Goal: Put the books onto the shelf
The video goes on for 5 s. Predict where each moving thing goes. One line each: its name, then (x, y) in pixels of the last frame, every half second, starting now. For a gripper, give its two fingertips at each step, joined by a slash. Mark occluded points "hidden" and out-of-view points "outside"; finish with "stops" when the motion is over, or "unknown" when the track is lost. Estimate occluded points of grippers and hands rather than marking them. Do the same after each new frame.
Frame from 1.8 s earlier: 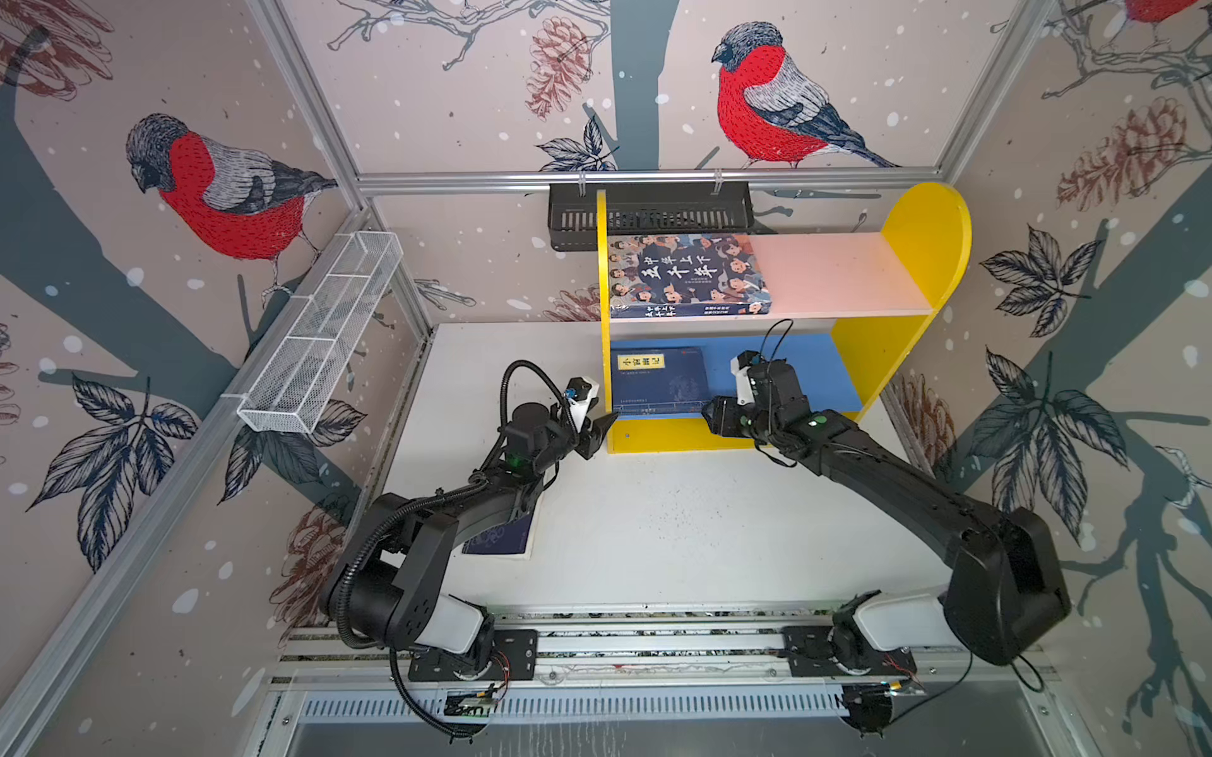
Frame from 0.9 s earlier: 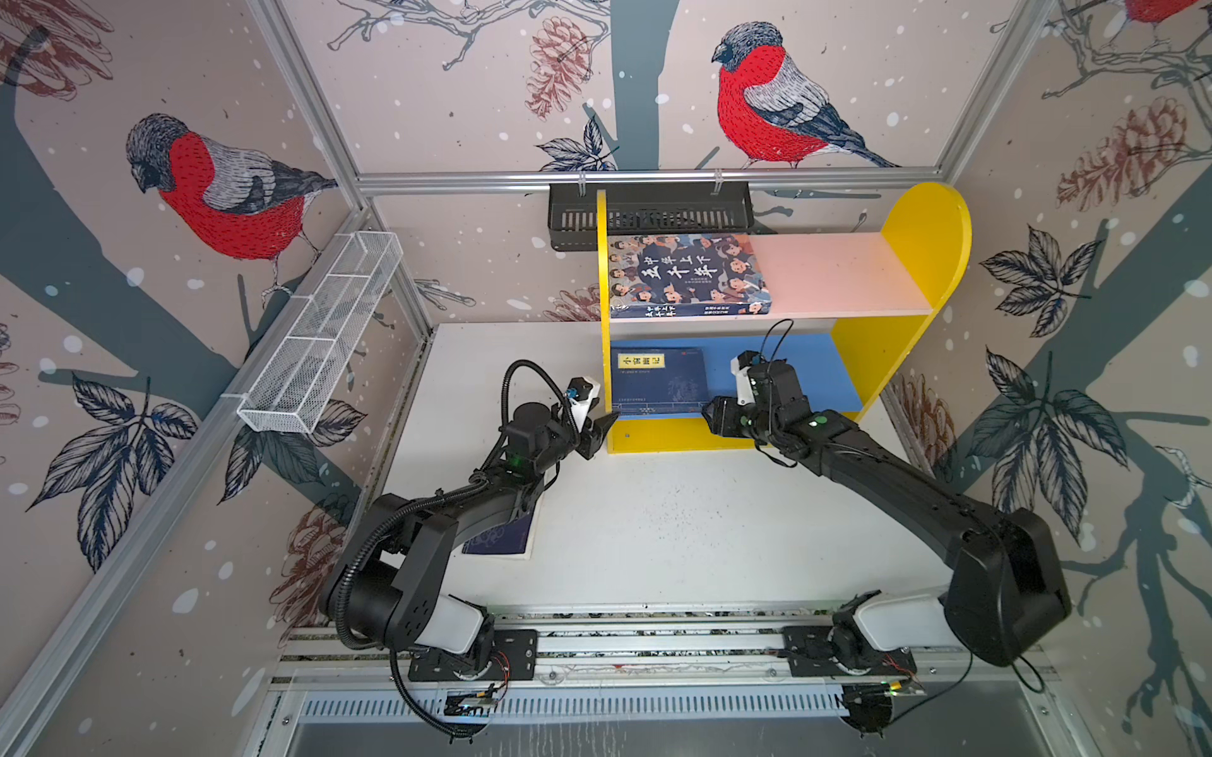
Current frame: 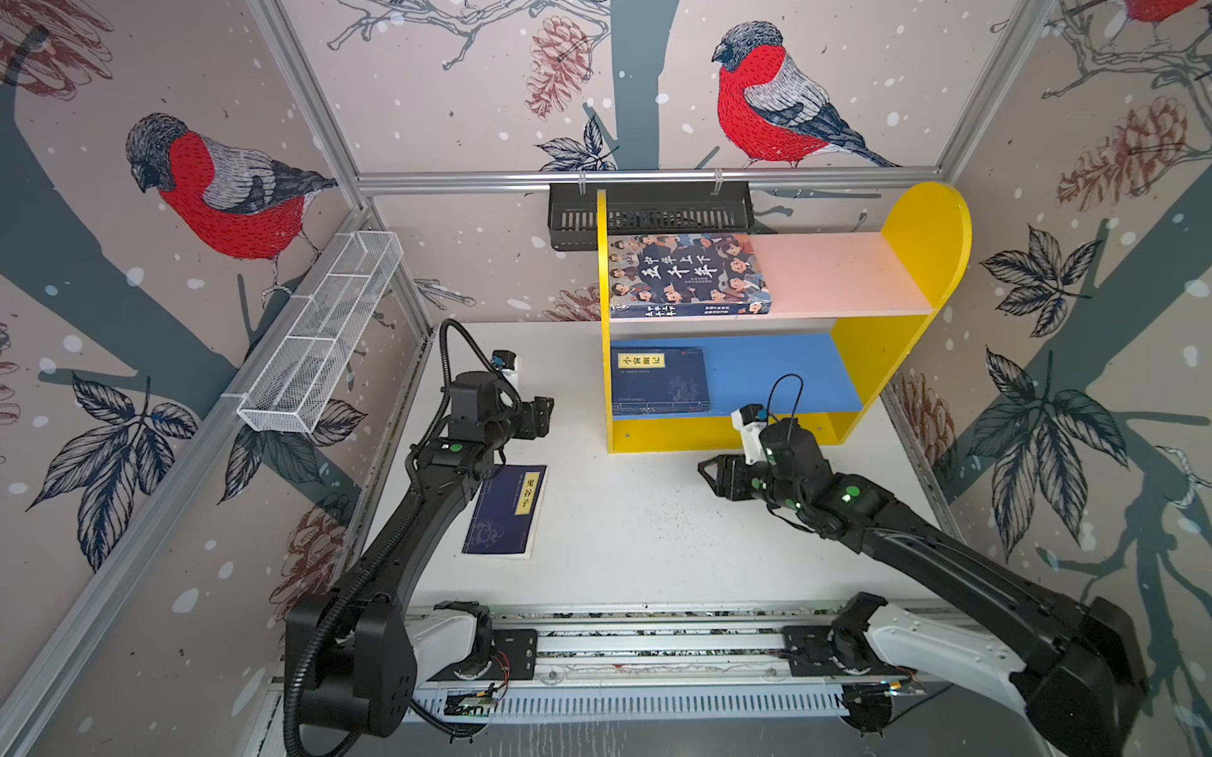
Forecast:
dark blue book with yellow label: (506, 509) (506, 509) (506, 509) (506, 509) (507, 509) (507, 509) (508, 509) (509, 512) (515, 517) (533, 517) (574, 519)
robot's left gripper: (516, 400)/(551, 402) (455, 463)/(485, 442) (454, 484)/(485, 465) (467, 484)/(495, 468) (490, 471)/(512, 458) (470, 474)/(496, 463) (473, 478)/(497, 475) (492, 481)/(511, 482) (501, 487)/(518, 489) (482, 448)/(503, 448) (484, 431)/(505, 423)
robot's right gripper: (699, 467)/(723, 467) (635, 513)/(657, 511) (571, 507)/(596, 507) (548, 511)/(574, 512) (544, 515)/(570, 517) (529, 511)/(550, 512) (524, 518)/(539, 519) (520, 517)/(532, 518) (525, 514)/(529, 515) (550, 513)/(550, 513) (594, 517)/(595, 517)

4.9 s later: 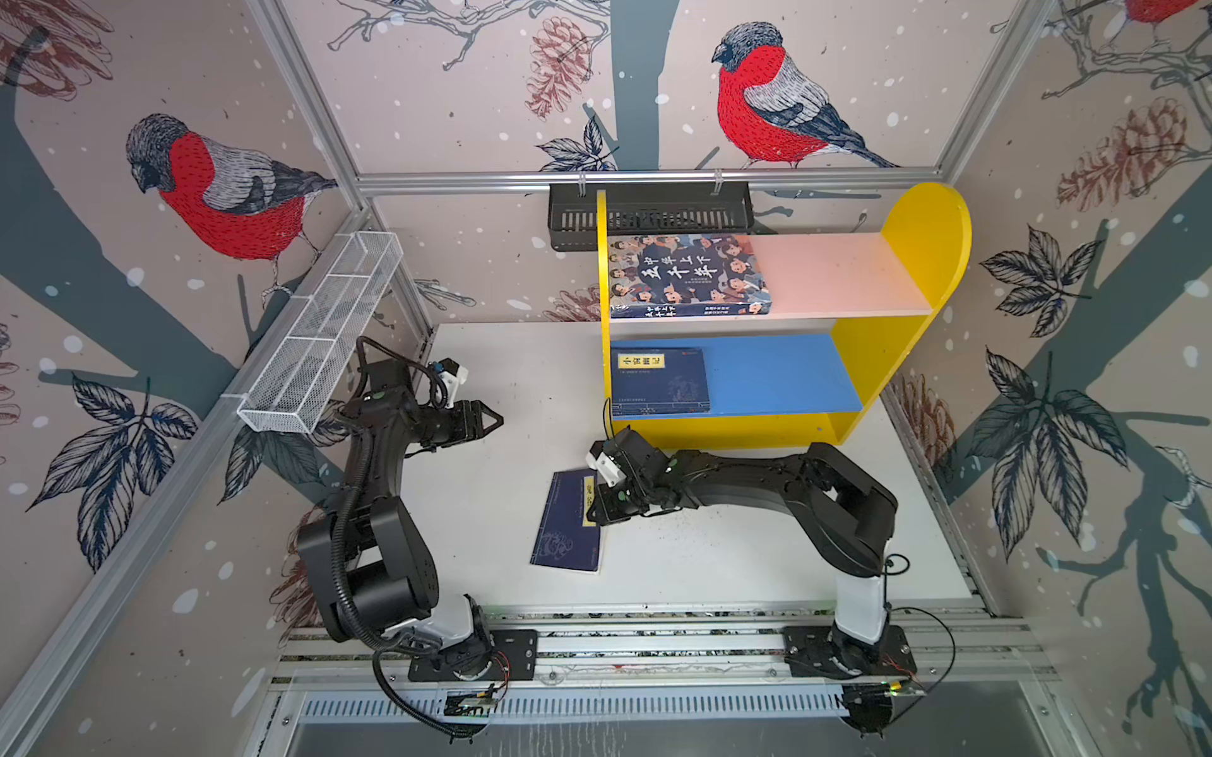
dark blue book with yellow label: (572, 519) (581, 521) (591, 524) (593, 524) (605, 522) (617, 520) (620, 519) (627, 516) (628, 511) (641, 500) (645, 495)
robot's left gripper: (480, 427)/(502, 421) (508, 458)/(527, 446) (531, 495)/(551, 480) (553, 514)/(577, 502) (579, 531)/(603, 523) (576, 528)/(601, 521) (573, 527)/(599, 520) (592, 523)/(612, 517) (586, 520)/(609, 516) (573, 488)/(596, 485) (572, 476)/(593, 476)
robot's right gripper: (587, 518)/(588, 518) (610, 526)/(624, 521) (621, 535)/(641, 531) (608, 545)/(630, 545) (628, 524)/(646, 526) (657, 512)/(677, 512) (648, 521)/(668, 521) (639, 530)/(655, 530) (646, 527)/(649, 527) (661, 515)/(663, 515) (673, 505)/(675, 504)

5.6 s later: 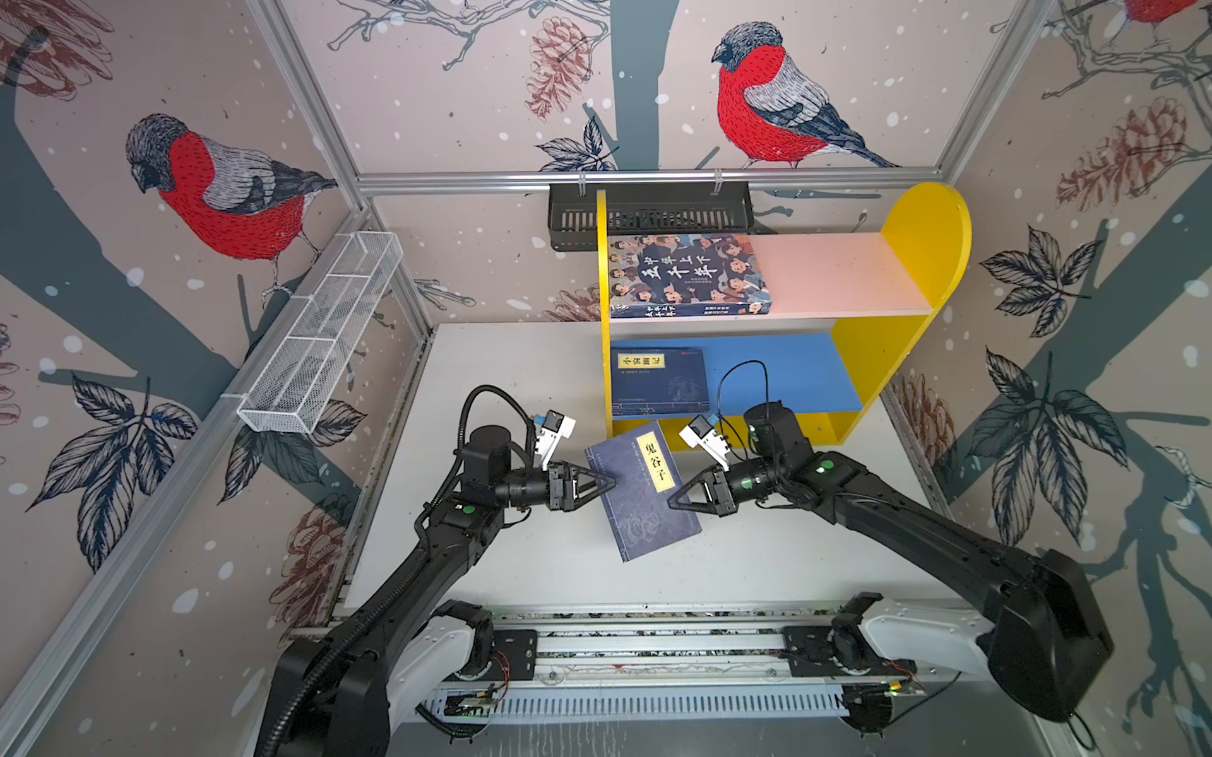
dark blue book with yellow label: (644, 490) (637, 500) (624, 473) (617, 452) (616, 444) (615, 448) (615, 458) (650, 448) (670, 480) (663, 495) (658, 494)
robot's left gripper: (602, 477)/(613, 481) (611, 471)/(611, 471) (595, 441)/(596, 441) (583, 427)/(584, 426) (581, 425)/(581, 424) (579, 427)/(579, 426) (579, 445)/(579, 444) (573, 443)/(584, 441) (593, 460)/(600, 466) (613, 475)/(615, 479) (619, 477)/(619, 478)
robot's right gripper: (670, 504)/(670, 503) (665, 514)/(665, 513) (694, 492)/(706, 486) (667, 517)/(677, 517) (651, 483)/(659, 485) (649, 451)/(652, 454) (650, 450)/(650, 450) (691, 433)/(692, 433) (707, 463)/(707, 462) (694, 472)/(693, 471) (691, 469)/(690, 468)

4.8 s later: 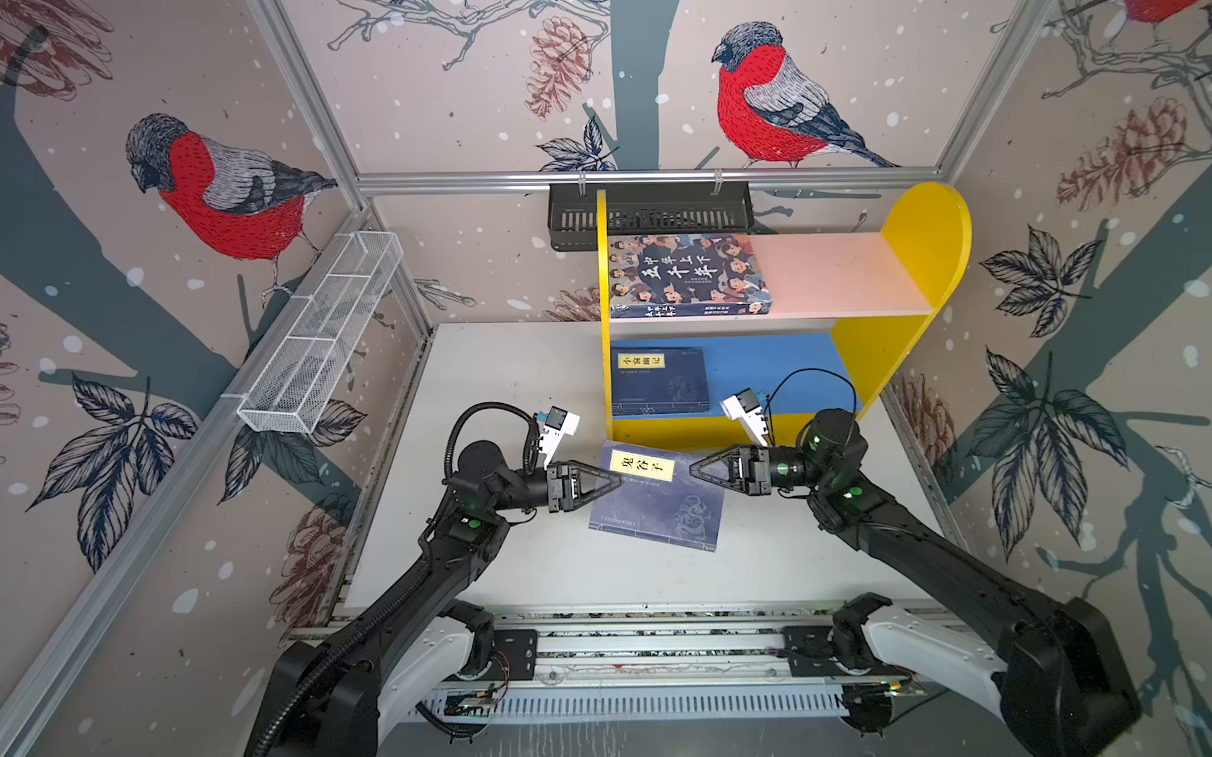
dark blue book with yellow label: (659, 496) (657, 493) (656, 468) (653, 455) (652, 452) (650, 446) (675, 434) (695, 409) (690, 379) (671, 367) (665, 367)
robot's left gripper: (619, 479)/(619, 481) (619, 478)/(619, 478) (617, 455)/(617, 455) (616, 442)/(616, 442) (614, 445)/(614, 445) (612, 442)/(612, 442) (604, 439)/(609, 437) (592, 432)/(600, 431) stops
robot's right gripper: (691, 470)/(690, 469) (689, 467)/(688, 466) (708, 461)/(706, 459) (696, 483)/(695, 483) (694, 466)/(693, 466) (690, 455)/(690, 455) (712, 443)/(712, 443) (736, 419)/(736, 420) (723, 388)/(724, 389) (701, 370)/(701, 371) (695, 372)/(696, 373)

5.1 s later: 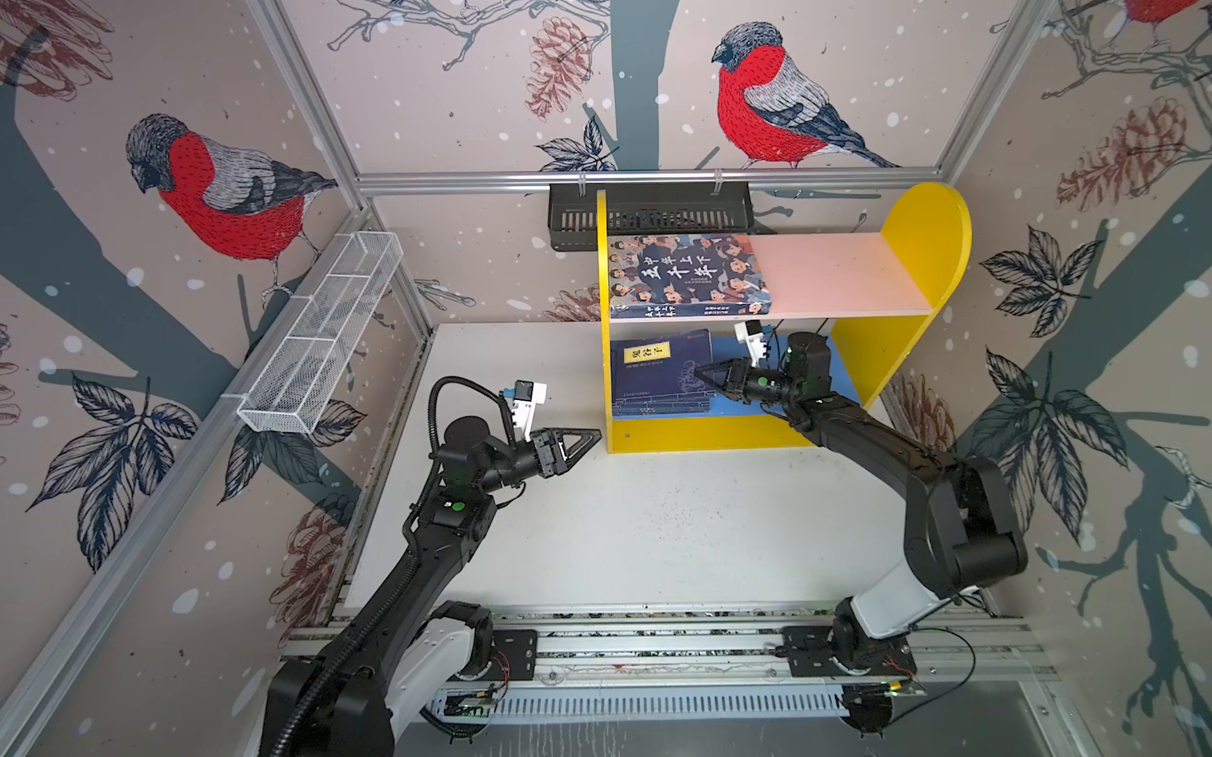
robot's right gripper: (695, 372)/(696, 373) (694, 374)/(695, 375) (690, 375)/(692, 376) (686, 370)/(698, 377) (690, 371)/(710, 376) (699, 369)/(721, 372) (694, 378)/(714, 380) (689, 377)/(708, 379) (695, 372)/(717, 375) (729, 408)/(755, 410) (729, 419)/(758, 420)

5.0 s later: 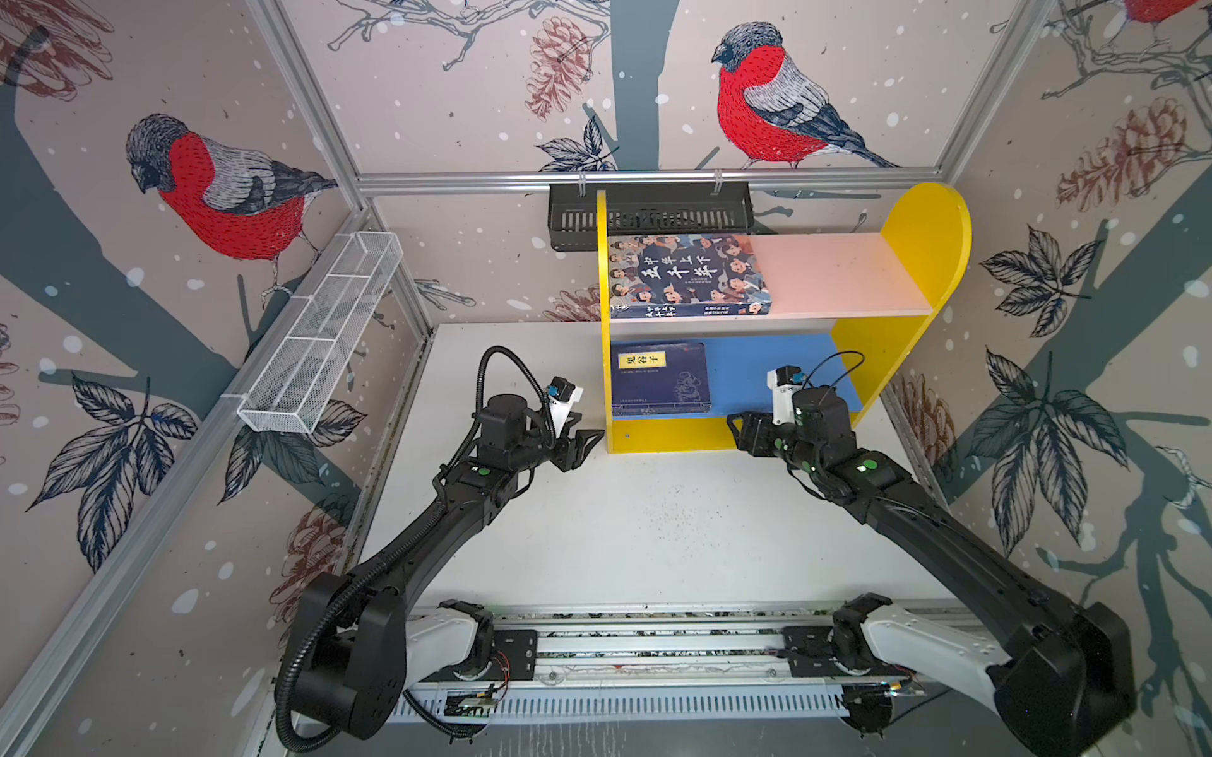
robot's right gripper: (729, 419)/(758, 420) (719, 415)/(749, 416) (716, 415)/(746, 415) (708, 414)/(739, 413) (705, 414)/(737, 412) (704, 410)/(735, 408) (702, 408)/(733, 405) (702, 408)/(733, 405) (706, 402)/(736, 401) (706, 401)/(727, 401) (720, 415)/(740, 414)

